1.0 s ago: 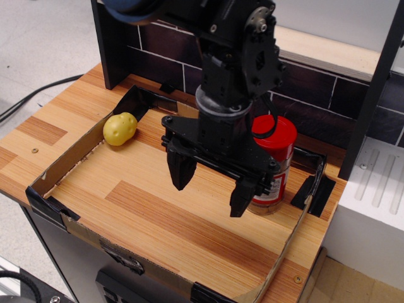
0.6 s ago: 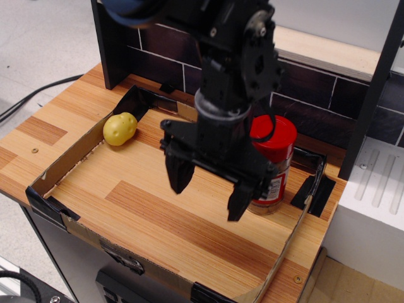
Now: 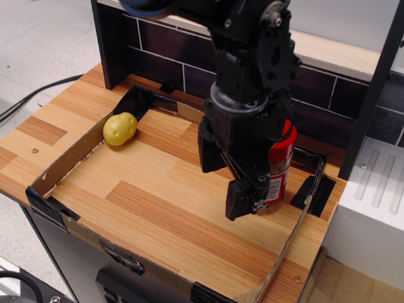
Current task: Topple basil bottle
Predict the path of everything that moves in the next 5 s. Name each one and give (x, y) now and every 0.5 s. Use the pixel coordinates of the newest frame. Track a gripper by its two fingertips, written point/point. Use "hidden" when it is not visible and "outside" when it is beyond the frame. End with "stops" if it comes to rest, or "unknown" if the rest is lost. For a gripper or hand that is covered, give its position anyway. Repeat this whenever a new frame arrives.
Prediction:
red-capped basil bottle: (270, 165) (270, 165) (270, 165) (274, 164) (277, 165) (272, 169) (261, 177) (263, 178) (265, 179) (248, 190) (246, 199)
black robot gripper: (206, 172)/(230, 219) (213, 151)/(236, 196) (217, 133)/(242, 174) (237, 130)/(264, 168) (250, 134)/(277, 172) (249, 143)/(272, 180) (237, 156)/(255, 190) (236, 164)/(254, 198) (237, 168)/(254, 201) (201, 189)/(214, 224) (188, 201)/(204, 240)

